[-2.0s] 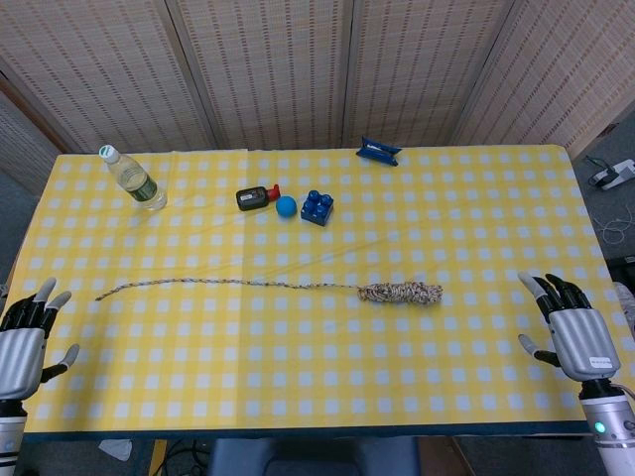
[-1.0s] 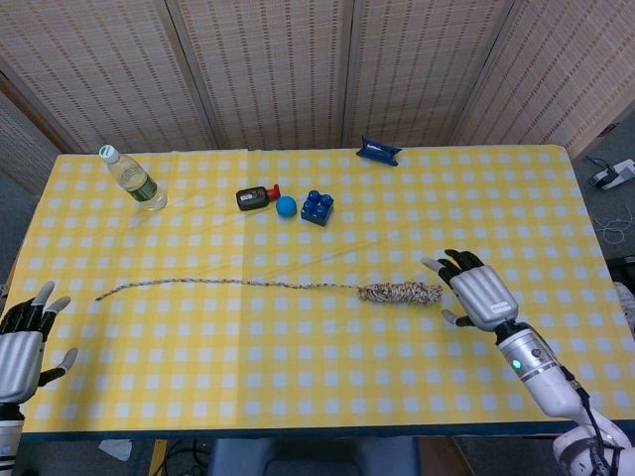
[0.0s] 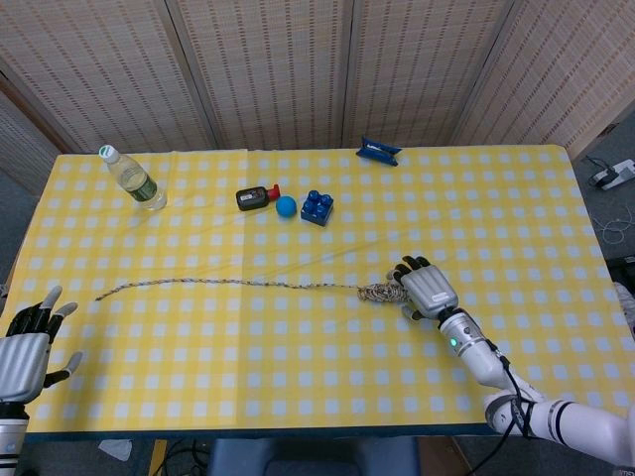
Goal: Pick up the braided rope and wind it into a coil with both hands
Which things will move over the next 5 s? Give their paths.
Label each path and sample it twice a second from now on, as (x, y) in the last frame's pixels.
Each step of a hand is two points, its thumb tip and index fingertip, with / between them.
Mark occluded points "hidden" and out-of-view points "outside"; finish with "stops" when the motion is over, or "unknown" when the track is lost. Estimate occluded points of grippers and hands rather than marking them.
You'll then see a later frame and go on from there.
braided rope: (347, 288) (346, 286) (341, 283) (337, 277) (335, 269) (335, 266) (336, 267) (339, 267) (339, 268) (339, 268) (341, 261)
left hand: (79, 354)/(75, 305) (79, 350)/(75, 302) (78, 338)/(75, 293) (118, 292)/(122, 258) (144, 281)/(150, 256) (157, 283)/(161, 265) (163, 284)/(165, 270) (166, 283)/(168, 274) (168, 283)/(170, 275) (171, 284)/(172, 277) (169, 275)/(170, 269)
right hand: (404, 307)/(389, 275) (401, 303)/(389, 277) (395, 297)/(386, 277) (393, 289)/(383, 268) (392, 279)/(382, 259) (391, 276)/(382, 256) (393, 277)/(384, 257) (395, 278)/(386, 258) (395, 279)/(386, 259) (395, 279)/(387, 259) (389, 271)/(381, 250)

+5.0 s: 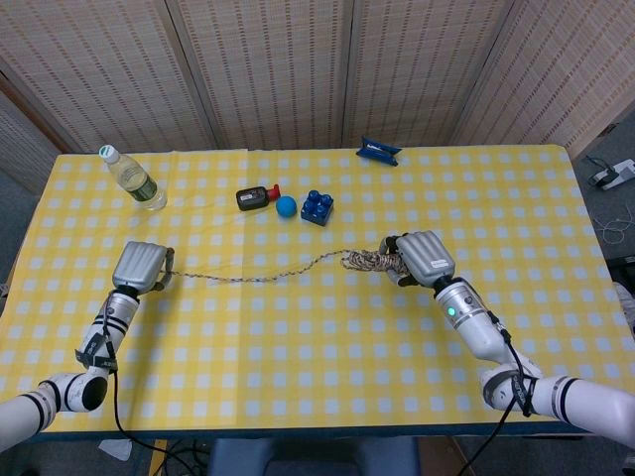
braided rope: (341, 261) (308, 255) (270, 255) (259, 265) (254, 276) (269, 263) (288, 237) (302, 215) (311, 206) (286, 223) (271, 236)
left hand: (169, 275)/(170, 269) (187, 262)/(187, 256) (227, 251)/(228, 244) (250, 227)/(251, 218) (256, 201)/(254, 193) (226, 205)/(226, 198) (195, 225)/(195, 217) (183, 241)/(183, 234) (187, 244)/(186, 237) (222, 230)/(223, 222) (262, 225)/(264, 214)
right hand: (389, 271)/(381, 250) (339, 261)/(330, 240) (297, 259)/(288, 238) (279, 272)/(269, 249) (273, 285)/(261, 261) (284, 274)/(274, 247) (302, 252)/(291, 222) (317, 233)/(310, 199) (322, 219)/(319, 190) (298, 235)/(292, 207) (277, 248)/(274, 219)

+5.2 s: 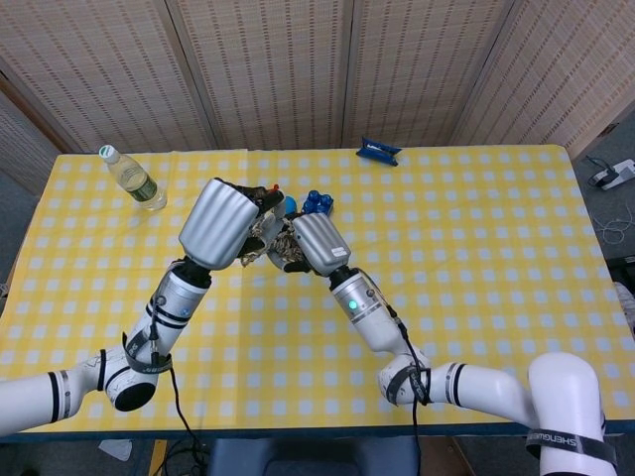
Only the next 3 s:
braided rope: (267, 241) (258, 259) (260, 253) (271, 232) (280, 216) (285, 212) (302, 214)
left hand: (279, 224)/(282, 213) (272, 206)/(273, 195) (253, 202)/(251, 193) (238, 211)/(238, 203) (227, 220)/(226, 212) (217, 227)/(215, 211) (209, 242)/(203, 182)
right hand: (270, 253)/(270, 223) (264, 269)/(255, 240) (270, 267)/(264, 236) (282, 248)/(277, 216) (289, 232)/(288, 202) (295, 226)/(298, 198) (308, 228)/(308, 199)

